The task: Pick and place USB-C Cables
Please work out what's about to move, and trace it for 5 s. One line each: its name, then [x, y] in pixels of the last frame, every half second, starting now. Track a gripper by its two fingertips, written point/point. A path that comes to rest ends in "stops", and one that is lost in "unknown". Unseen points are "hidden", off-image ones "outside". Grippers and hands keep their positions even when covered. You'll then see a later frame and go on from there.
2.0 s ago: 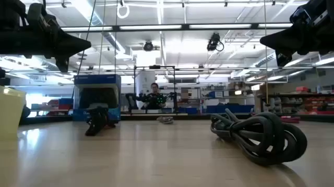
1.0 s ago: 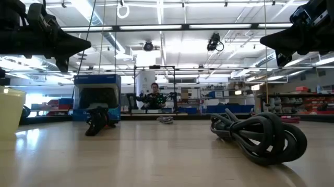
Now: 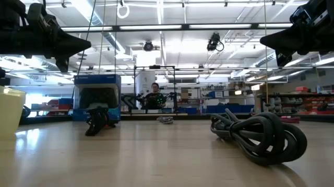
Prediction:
robot's left gripper: [91, 46]/[91, 45] [91, 45]/[91, 43] outside outside outside outside outside outside outside outside [120, 14]/[120, 13]
robot's right gripper: [260, 41]/[260, 42] [260, 41]/[260, 42] [260, 41]/[260, 42] [260, 35]/[259, 36] outside outside outside outside outside [215, 55]/[225, 57] [235, 81]/[245, 79]

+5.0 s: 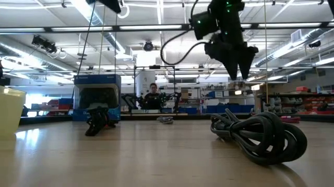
red coiled cable: [286, 119] [286, 119] [286, 119] [286, 119] [282, 119] [265, 116] [223, 40] hidden hidden hidden hidden
robot's left gripper: [120, 14]/[120, 13] [118, 44]/[119, 43] [128, 39]/[129, 38] [129, 36]/[130, 34] [131, 34]/[132, 32] [133, 33]/[134, 32] [143, 11]/[144, 10] outside outside outside outside
robot's right gripper: [235, 81]/[245, 79] [258, 97]/[269, 94] [275, 112]/[286, 107] [284, 120]/[294, 114] [285, 123]/[292, 120] [279, 118]/[280, 118] [226, 55]/[227, 56] outside outside outside outside

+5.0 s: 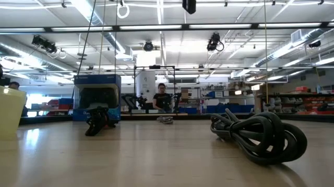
red coiled cable: hidden hidden hidden [42, 1] [12, 4] hidden hidden hidden hidden hidden hidden
robot's right gripper: outside [172, 8]/[174, 16] [174, 8]/[175, 16] [175, 5]/[176, 13] [182, 2]/[182, 12] [183, 2]/[185, 12] [182, 3]/[185, 12] [187, 3]/[190, 12] [216, 58]/[222, 64] [217, 90]/[226, 94] [224, 106]/[233, 109]

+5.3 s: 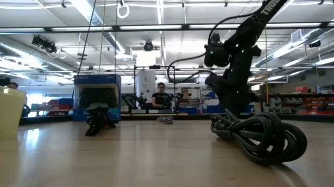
robot's right gripper: [222, 118]/[231, 121] [223, 119]/[225, 119] [196, 78]/[197, 80] outside outside outside outside outside outside outside outside

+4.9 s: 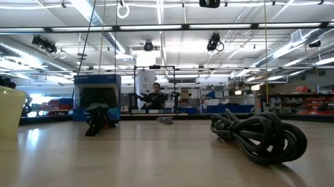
robot's right gripper: outside outside [217, 1]/[221, 13] [310, 5]/[302, 22] outside outside outside outside outside [331, 55]/[325, 58] outside

